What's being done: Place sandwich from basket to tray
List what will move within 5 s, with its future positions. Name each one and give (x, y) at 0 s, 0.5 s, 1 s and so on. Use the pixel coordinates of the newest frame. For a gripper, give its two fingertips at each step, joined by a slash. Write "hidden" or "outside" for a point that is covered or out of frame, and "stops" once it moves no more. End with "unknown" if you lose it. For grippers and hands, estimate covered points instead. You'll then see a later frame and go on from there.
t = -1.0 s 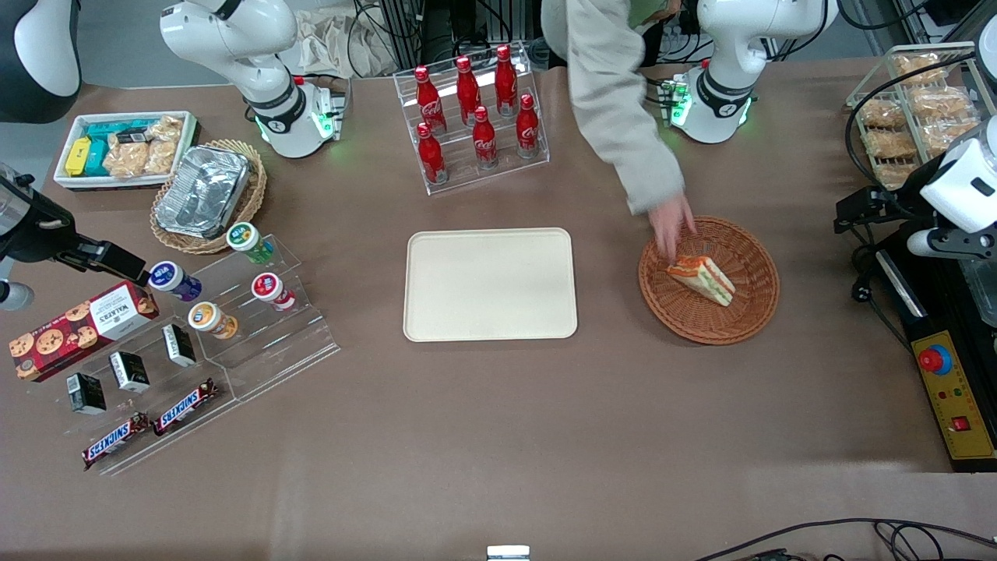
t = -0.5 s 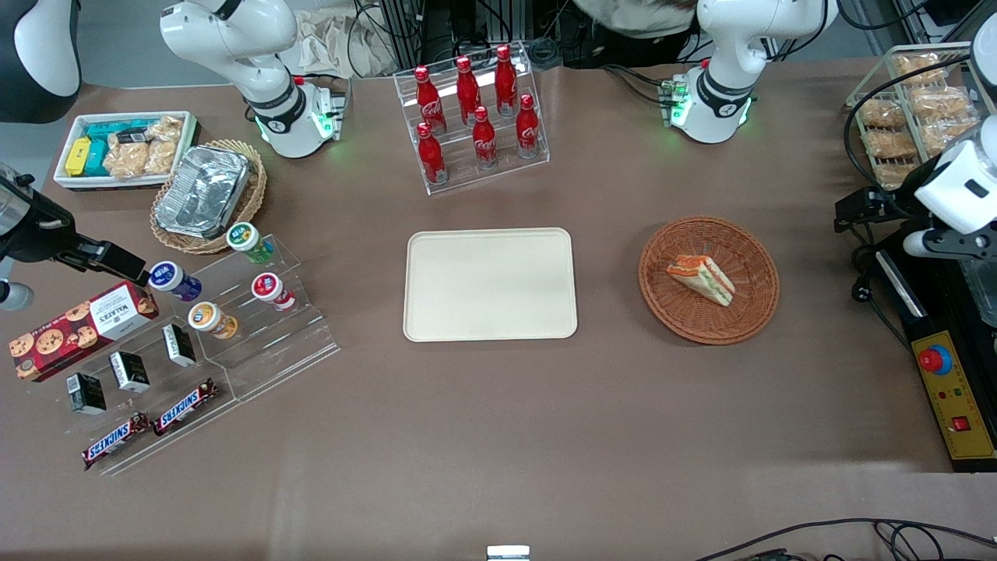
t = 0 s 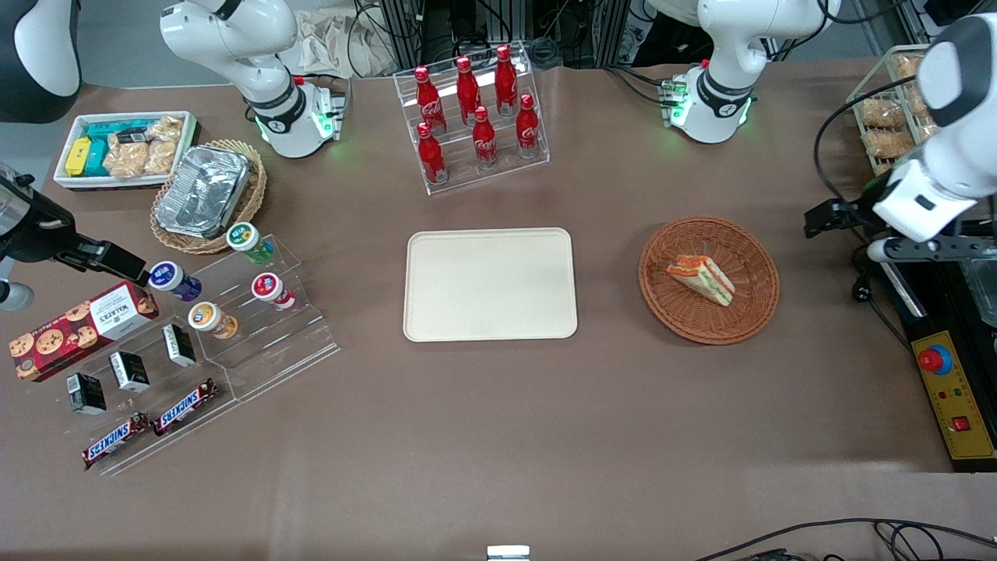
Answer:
wrapped triangular sandwich: (703, 279) (703, 279) (703, 279) (703, 279) (703, 279) (703, 279) (710, 278) (720, 278) (732, 273) (745, 258) (728, 251)
gripper: (809, 233)/(863, 231) (755, 238)/(798, 225) (727, 253)/(763, 228) (705, 272)/(736, 244) (697, 285)/(723, 254) (697, 285)/(721, 255) (694, 280)/(711, 258) (707, 274)/(712, 268) (739, 266)/(744, 260) (756, 252)/(763, 247) (725, 233)/(733, 230)

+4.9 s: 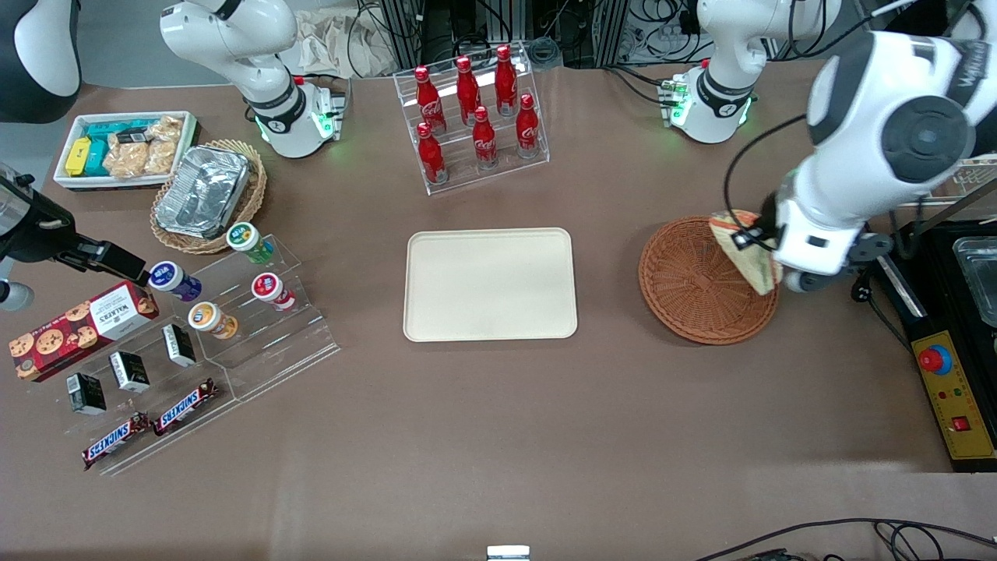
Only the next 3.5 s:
wrapped triangular sandwich: (749, 249) (675, 254) (615, 268) (595, 276) (574, 283) (556, 290) stops
gripper: (749, 240)/(757, 236) (665, 223)/(673, 220) (607, 240)/(615, 238) (560, 257)/(567, 257) (551, 270)/(558, 270) (545, 270)/(565, 271) (571, 275)/(617, 269) (656, 287)/(703, 266)

